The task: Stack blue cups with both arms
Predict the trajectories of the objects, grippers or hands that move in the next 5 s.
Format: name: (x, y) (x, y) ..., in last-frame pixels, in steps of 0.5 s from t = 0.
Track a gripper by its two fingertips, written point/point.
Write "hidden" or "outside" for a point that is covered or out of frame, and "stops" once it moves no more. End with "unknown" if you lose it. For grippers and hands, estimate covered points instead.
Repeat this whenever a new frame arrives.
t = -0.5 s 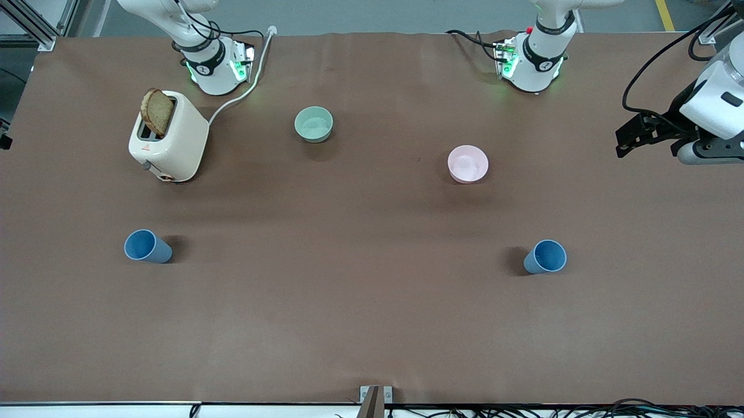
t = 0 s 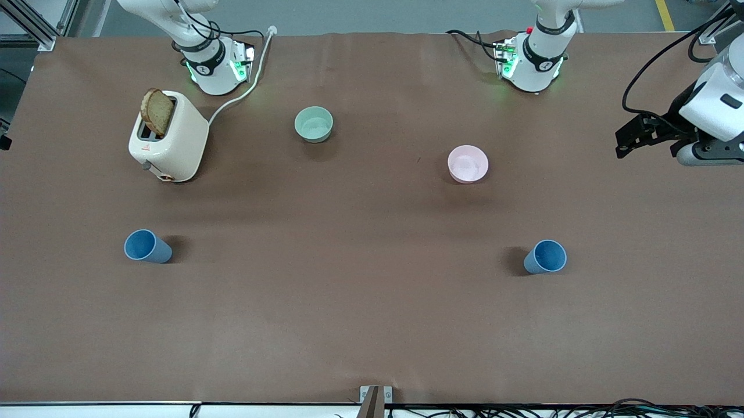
blue cup: (148, 246) (148, 246) (148, 246) (148, 246) (149, 246) (150, 246) (150, 246) (148, 243) (136, 233) (127, 227) (124, 225)
blue cup: (545, 257) (545, 257) (545, 257) (545, 257) (545, 257) (546, 258) (552, 265) (545, 263) (477, 235) (389, 200) (355, 199)
robot's left gripper: (619, 155)/(669, 153) (591, 215)/(635, 215) (554, 253)/(587, 252) (552, 257)/(582, 255) (557, 256)/(563, 256) (559, 258)/(561, 258) (565, 265)/(568, 265) (563, 267)/(565, 267) (499, 238)/(501, 238) (396, 193)/(398, 192) (362, 197)/(364, 197)
robot's right gripper: outside/(8, 146) outside/(23, 162) (43, 211)/(85, 210) (93, 239)/(128, 238) (108, 245)/(139, 245) (116, 246)/(141, 246) (130, 247)/(138, 247) (134, 244)/(135, 244) (117, 232)/(118, 232) (109, 227)/(111, 227) (106, 225)/(108, 225)

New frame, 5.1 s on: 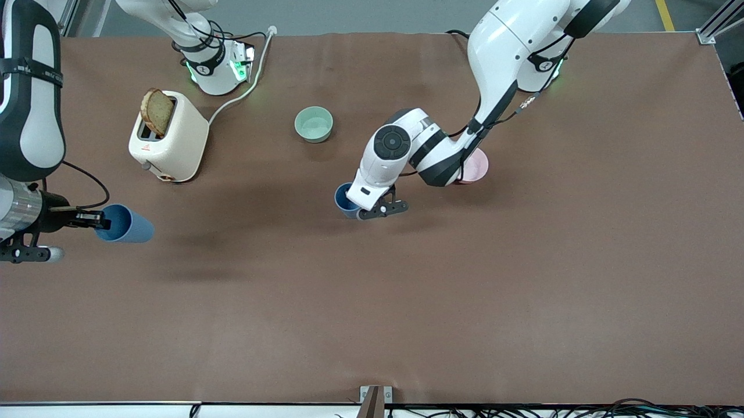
blue cup: (123, 224) (188, 208) (252, 192) (315, 177) (325, 184) (340, 190) (348, 194) stops
robot's left gripper: (360, 200)/(368, 199) (379, 207)/(413, 197) (519, 196)/(561, 183) (594, 167)/(644, 161) (610, 155)/(660, 154) (614, 140)/(664, 140) (612, 140)/(661, 141) (610, 139)/(660, 140) (610, 139)/(660, 141) (608, 139)/(656, 141) (603, 141)/(651, 143)
robot's right gripper: (105, 225)/(108, 225) (113, 222)/(116, 223) (202, 203)/(205, 204) (297, 174)/(299, 174) (303, 186)/(305, 186) (327, 186)/(330, 186) (331, 188)/(334, 189) (327, 188)/(338, 189) (231, 203)/(265, 208) (108, 214)/(146, 220) (11, 173)/(58, 176)

